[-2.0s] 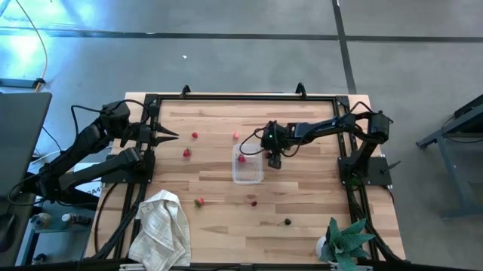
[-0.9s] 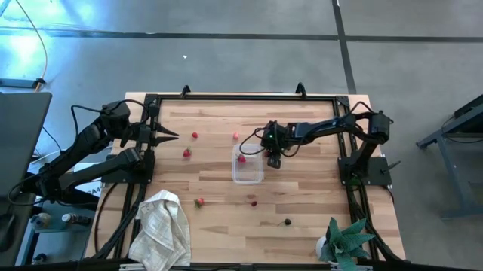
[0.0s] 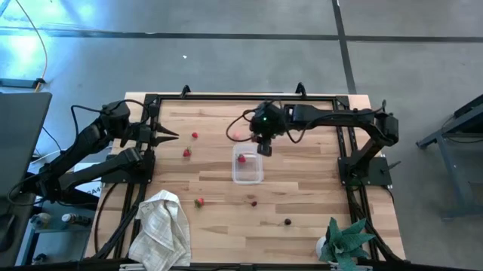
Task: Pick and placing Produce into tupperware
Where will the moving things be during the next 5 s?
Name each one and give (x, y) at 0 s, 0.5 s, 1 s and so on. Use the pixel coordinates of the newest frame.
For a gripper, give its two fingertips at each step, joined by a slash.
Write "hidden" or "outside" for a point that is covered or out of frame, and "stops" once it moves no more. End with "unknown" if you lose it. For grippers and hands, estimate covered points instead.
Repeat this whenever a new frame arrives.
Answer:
robot's right gripper: (252, 141)/(253, 136) (248, 163)/(248, 158) (250, 165)/(250, 160) (250, 164)/(250, 158) (250, 164)/(250, 158) (248, 158)/(248, 151) (253, 161)/(254, 154) (272, 185)/(274, 177) (293, 221)/(294, 211) (291, 238)/(292, 227) (253, 204)/(255, 194)

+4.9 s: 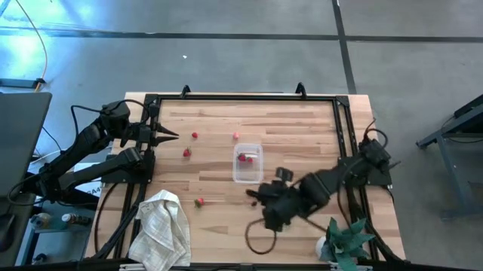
robot's right gripper: (265, 203)/(267, 194) (224, 196)/(226, 186) (266, 190)/(266, 184) (285, 216)/(285, 208) (290, 218)/(290, 210) (296, 229)/(295, 221) (289, 224)/(289, 216) stops

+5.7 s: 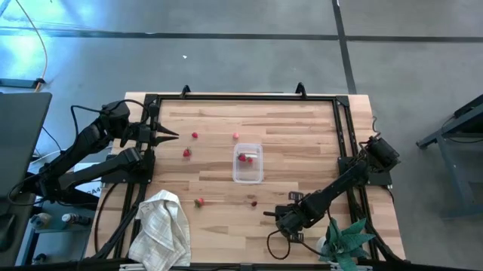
robot's right gripper: (289, 224)/(289, 218) (268, 211)/(267, 205) (241, 169)/(241, 164) (243, 150)/(245, 146) (250, 161)/(251, 157) (252, 169)/(252, 165) (253, 169)/(254, 165) (254, 170)/(255, 164) (250, 162)/(251, 157) (249, 151)/(251, 145) (251, 147)/(253, 142)

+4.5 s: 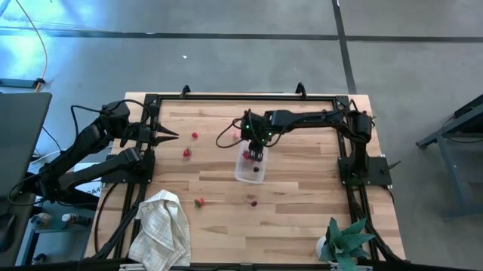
robot's right gripper: (249, 151)/(251, 145) (251, 147)/(253, 142) (264, 145)/(265, 143) (276, 151)/(276, 151) (270, 156)/(270, 156) (266, 154)/(266, 154) (266, 153)/(266, 153) (269, 163)/(269, 163) (260, 188)/(260, 186) (265, 208)/(263, 202) (248, 193)/(249, 187)

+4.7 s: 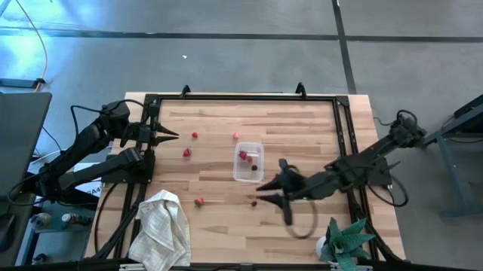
robot's right gripper: (257, 197)/(257, 191) (246, 200)/(248, 195) (250, 203)/(252, 199) (254, 207)/(256, 203) (256, 208)/(257, 202) (253, 206)/(255, 199) (252, 208)/(254, 201) (252, 207)/(254, 200) (253, 204)/(254, 201) (243, 204)/(244, 201) (241, 167)/(242, 163)

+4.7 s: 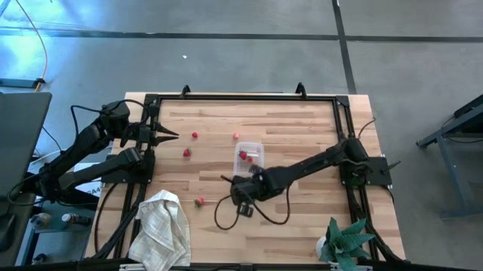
robot's right gripper: (241, 194)/(243, 190) (242, 153)/(244, 149) (248, 159)/(250, 156) (254, 158)/(256, 156) (252, 156)/(255, 154) (254, 159)/(256, 156) (253, 159)/(256, 157) (253, 161)/(257, 157) (246, 158)/(249, 154) (228, 170)/(230, 164) (234, 184)/(235, 178)

